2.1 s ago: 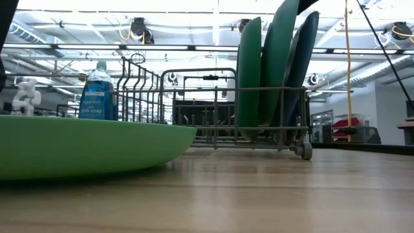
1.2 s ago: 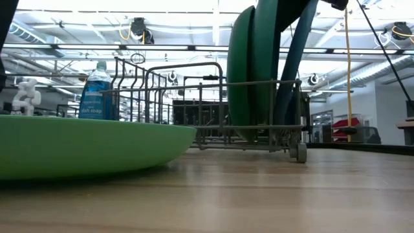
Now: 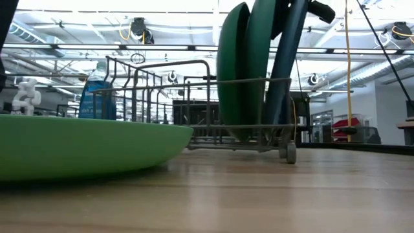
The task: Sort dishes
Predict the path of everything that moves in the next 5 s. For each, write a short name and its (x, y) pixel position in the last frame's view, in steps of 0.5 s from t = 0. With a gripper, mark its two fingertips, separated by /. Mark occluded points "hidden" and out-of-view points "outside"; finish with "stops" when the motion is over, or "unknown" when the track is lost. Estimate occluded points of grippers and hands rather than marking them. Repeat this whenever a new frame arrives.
dark green plate: (235, 72) (234, 72) (233, 71) (233, 71) (240, 72) (252, 74) stops
teal green plate: (257, 58) (264, 65) (270, 72) stops
robot's left gripper: outside outside outside outside (219, 31)/(218, 24) (242, 35)/(241, 29) (162, 13)/(156, 3) (102, 43)/(82, 25) outside outside outside
robot's right gripper: (268, 38)/(268, 38) (281, 44)/(281, 44) (284, 39)/(274, 32) (289, 16)/(281, 8) outside outside outside outside outside outside outside

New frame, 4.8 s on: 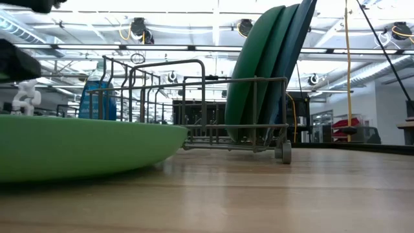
light green plate: (41, 146) hidden hidden hidden hidden hidden hidden hidden hidden hidden (210, 27)

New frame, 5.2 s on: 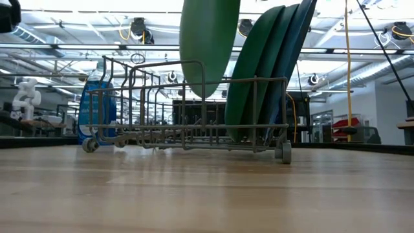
light green plate: (210, 27) (206, 35) (209, 36) (211, 44) (212, 43) (209, 48) (205, 60) (207, 64) (206, 57) (207, 54) (202, 58)
robot's left gripper: outside outside outside outside outside outside (179, 28)/(173, 32) outside outside outside outside
robot's right gripper: outside outside outside (187, 4)/(189, 5) (187, 8)/(189, 9) (183, 10)/(185, 11) (183, 16)/(185, 17) (187, 26)/(188, 27) (186, 13)/(187, 14) (186, 11)/(188, 12) (186, 15)/(189, 16)

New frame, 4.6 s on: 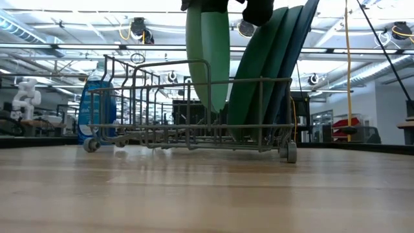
light green plate: (208, 53) (200, 59) (193, 65) (191, 66) (199, 63) (208, 63) (210, 59) (209, 56) (211, 61) (217, 62) (220, 63)
dark green plate: (254, 74) (255, 74) (255, 74) (255, 74) (254, 74) (254, 73) (254, 72) (254, 70) (257, 71) (263, 74) (263, 73)
teal green plate: (274, 74) (275, 74) (275, 74) (275, 74) (275, 74) (275, 73) (275, 71) (275, 69) (278, 70) (283, 72) (284, 72)
robot's left gripper: outside outside outside (148, 41)/(142, 42) (184, 51)/(179, 54) (196, 49)/(189, 53) (201, 42)/(194, 46) (199, 48)/(193, 53) (195, 45)/(188, 50) (197, 21)/(189, 26) (201, 37)/(193, 42)
robot's right gripper: (186, 9)/(188, 10) (186, 15)/(190, 17) (181, 13)/(195, 18) (181, 13)/(195, 18) (179, 5)/(195, 9) (179, 6)/(195, 9) outside outside (177, 6)/(198, 11) (177, 17)/(198, 22) (172, 12)/(201, 21)

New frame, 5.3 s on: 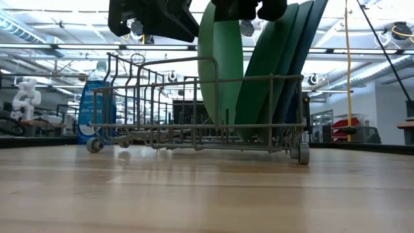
light green plate: (221, 64) (220, 63) (220, 60) (223, 53) (223, 48) (223, 42) (223, 44) (224, 50) (224, 57) (228, 63) (251, 76)
dark green plate: (264, 72) (264, 72) (280, 67) stops
teal green plate: (284, 71) (284, 71) (299, 65) stops
dark blue plate: (301, 67) (301, 67) (317, 61) stops
gray wire dish rack: (201, 109) (201, 109) (215, 108) stops
robot's left gripper: (201, 39)/(192, 44) (201, 39)/(192, 44) (200, 42)/(192, 46) (202, 36)/(193, 41) (204, 32)/(196, 37) (207, 30)/(200, 35) (206, 31)/(199, 36) (206, 30)/(199, 36) (202, 39)/(196, 45) (205, 37)/(201, 44) (224, 43)/(217, 49)
robot's right gripper: (171, 7)/(207, 17) (171, 6)/(207, 14) (170, 3)/outside (171, 0)/outside outside outside outside outside outside outside outside

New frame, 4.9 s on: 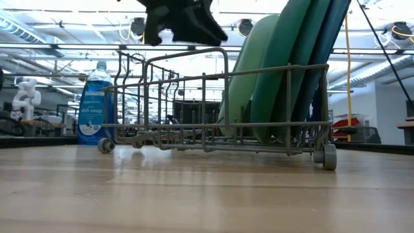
light green plate: (251, 76) (251, 76) (251, 76) (251, 76) (251, 76) (251, 76) (251, 76) (245, 75) (237, 71) (246, 48) (238, 39)
dark green plate: (280, 66) (280, 66) (280, 66) (280, 66) (280, 66) (280, 66) (280, 66) (280, 66) (283, 67) (295, 76) (300, 77)
teal green plate: (301, 64) (301, 64) (301, 64) (301, 64) (301, 64) (301, 64) (301, 64) (301, 64) (303, 65) (315, 74) (318, 76)
dark blue plate: (320, 60) (320, 60) (320, 60) (320, 60) (320, 60) (320, 60) (320, 60) (320, 60) (322, 61) (333, 66) (336, 67)
gray wire dish rack: (217, 107) (217, 107) (217, 107) (217, 107) (217, 107) (217, 107) (217, 107) (217, 107) (219, 108) (232, 110) (235, 110)
robot's left gripper: (225, 34)/(219, 40) (208, 17)/(204, 21) outside outside outside (160, 9)/(155, 3) (152, 21)/(146, 13) (151, 9)/(144, 3) (160, 2)/outside (162, 1)/outside (171, 19)/(167, 15)
robot's right gripper: outside outside outside outside outside outside/(275, 1) (253, 8)/(273, 27) (237, 5)/(254, 24) (228, 14)/(231, 17) outside outside

